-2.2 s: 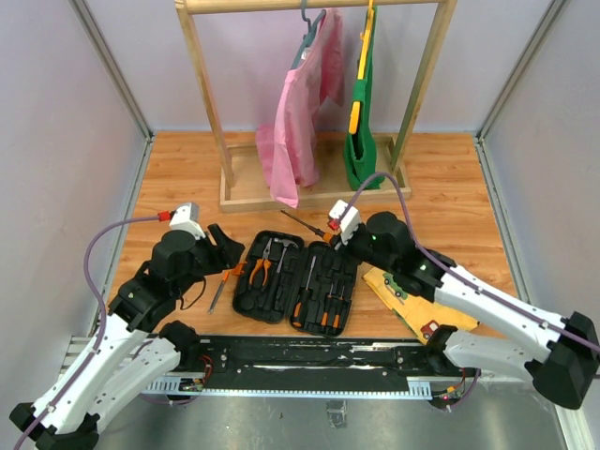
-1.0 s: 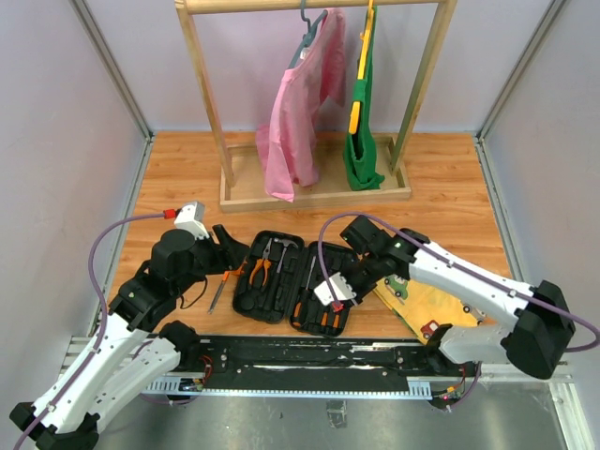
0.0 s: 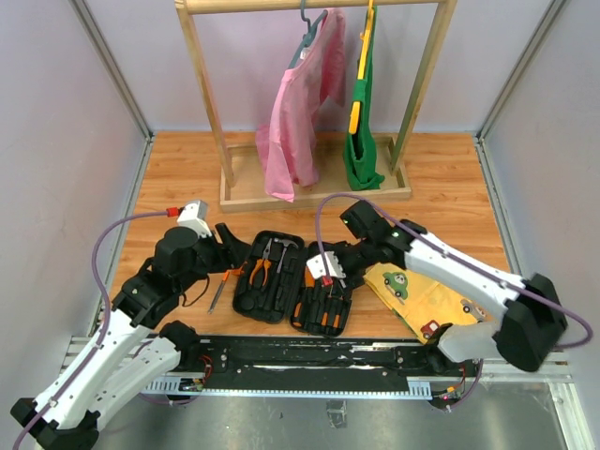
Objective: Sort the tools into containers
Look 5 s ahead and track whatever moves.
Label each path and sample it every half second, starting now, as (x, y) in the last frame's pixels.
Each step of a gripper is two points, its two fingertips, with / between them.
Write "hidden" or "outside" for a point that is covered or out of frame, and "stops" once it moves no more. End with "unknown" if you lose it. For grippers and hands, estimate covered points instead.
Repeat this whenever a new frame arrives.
large orange-handled screwdriver: (308, 287) (308, 286) (308, 286) (308, 286) (311, 284) (314, 280) (325, 271) (325, 269) (321, 270) stops
robot's left gripper: (232, 247)/(250, 245) (253, 257)/(271, 257) (293, 267)/(314, 267) (301, 272)/(320, 271) (305, 276)/(318, 276) (310, 271)/(318, 272) (326, 261)/(335, 262) (326, 258)/(335, 260) (324, 255)/(337, 258) (322, 255)/(332, 257) (321, 268)/(329, 269)
robot's right gripper: (334, 287)/(324, 266) (338, 264)/(355, 249) (369, 272)/(388, 271) (375, 276)/(394, 277) (375, 278)/(394, 279) (375, 279)/(394, 279) (375, 279)/(394, 280) (375, 281)/(394, 281) (374, 281)/(394, 282) (370, 283)/(393, 283) (369, 283)/(389, 282)

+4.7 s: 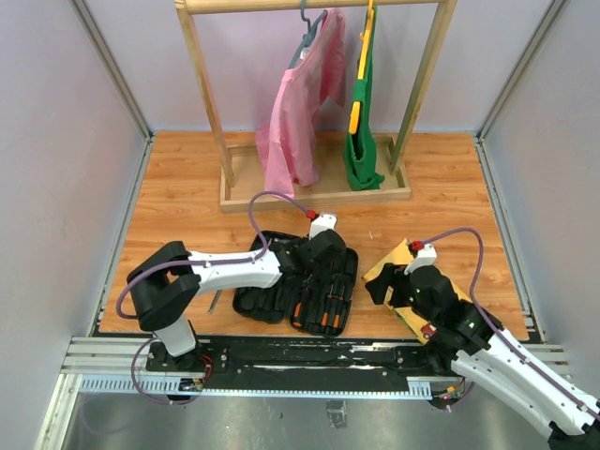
robot's left gripper: (323, 263)/(332, 264) (322, 268)/(329, 269) (322, 264)/(328, 266) (324, 255)/(332, 256) (311, 258)/(320, 260) (313, 284)/(319, 285) (308, 293)/(314, 294) (305, 292)/(311, 292) (306, 292)/(311, 292) (318, 292)/(324, 292) (315, 298)/(319, 298)
robot's right gripper: (368, 283)/(390, 282) (367, 283)/(388, 283) (364, 284)/(386, 283) (362, 284)/(389, 282) (359, 284)/(386, 279) (352, 273)/(371, 270) (334, 261)/(349, 259) (321, 254)/(332, 253) (325, 256)/(332, 255) stops

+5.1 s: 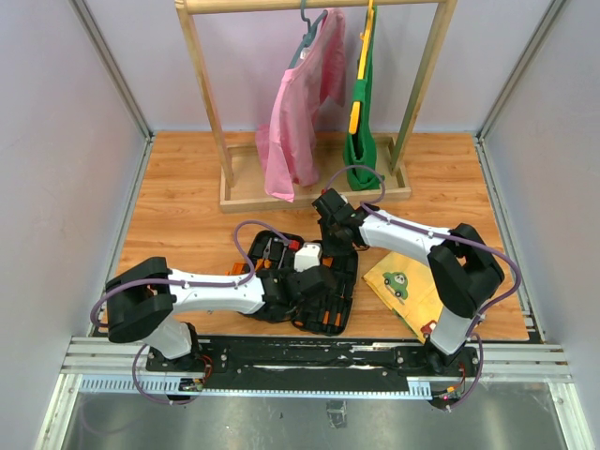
large orange-handled screwdriver: (325, 266) (326, 266) (327, 266) (329, 266) hidden (327, 266) (327, 266) (328, 265) (332, 258) stops
black tool case: (296, 283) (296, 283) (297, 283) (299, 284) (299, 284) (299, 284) (299, 284) (301, 283) (310, 279) (314, 277) (314, 277)
robot's left gripper: (315, 298)/(319, 299) (317, 300)/(319, 300) (319, 303)/(319, 303) (322, 305)/(322, 305) (323, 301)/(323, 301) (312, 259)/(314, 259) (241, 264)/(247, 262) (238, 271)/(249, 268) (230, 268)/(241, 264) (218, 281)/(233, 273) (216, 278)/(228, 272)
robot's right gripper: (326, 256)/(331, 256) (326, 256)/(331, 256) (326, 256)/(331, 256) (327, 256)/(332, 255) (327, 255)/(331, 255) (325, 235)/(335, 233) (353, 277)/(368, 275) (352, 293)/(362, 292) (362, 277)/(370, 277) (364, 269)/(372, 269) (361, 271)/(370, 270)

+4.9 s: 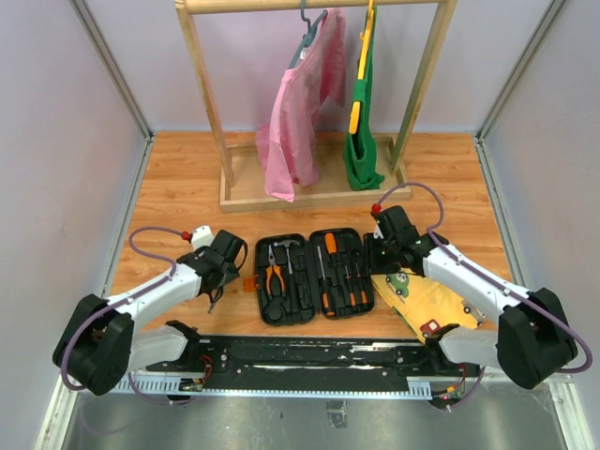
slim orange and silver utility knife: (218, 292) (233, 289) (232, 272) (232, 272) (231, 272) (239, 273) (265, 277) (290, 280) (306, 281) stops
robot's left gripper: (213, 280)/(228, 272) (227, 273)/(229, 272) (227, 258)/(229, 257) (223, 261)/(233, 257) (226, 258)/(229, 257) (225, 254)/(226, 253) (244, 245)/(246, 245) (289, 256)/(291, 256) (307, 263)/(309, 262) (303, 259)/(305, 259) (300, 261)/(302, 260)

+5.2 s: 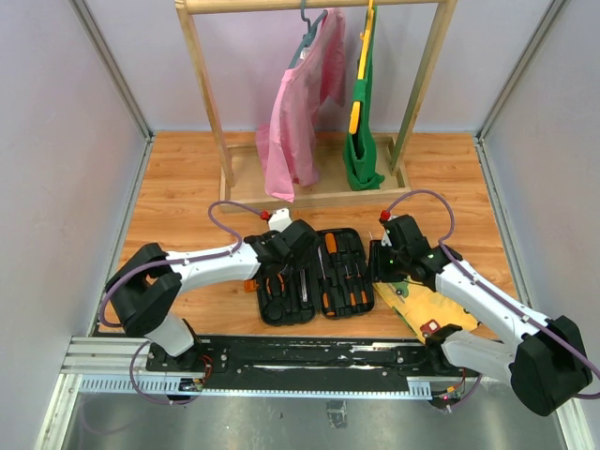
robot's left gripper: (299, 262)/(302, 261) (296, 261)/(301, 259) (280, 249)/(283, 248) (259, 259)/(262, 258) (255, 266)/(258, 266) (254, 265)/(257, 265) stops
robot's right gripper: (366, 277)/(375, 276) (366, 276)/(376, 276) (364, 274)/(373, 273) (316, 279)/(321, 277) (301, 278)/(306, 276) (301, 279)/(305, 277) (302, 279)/(305, 278) (302, 278)/(304, 278) (303, 279)/(303, 279) (303, 279)/(303, 279) (295, 275)/(301, 272)

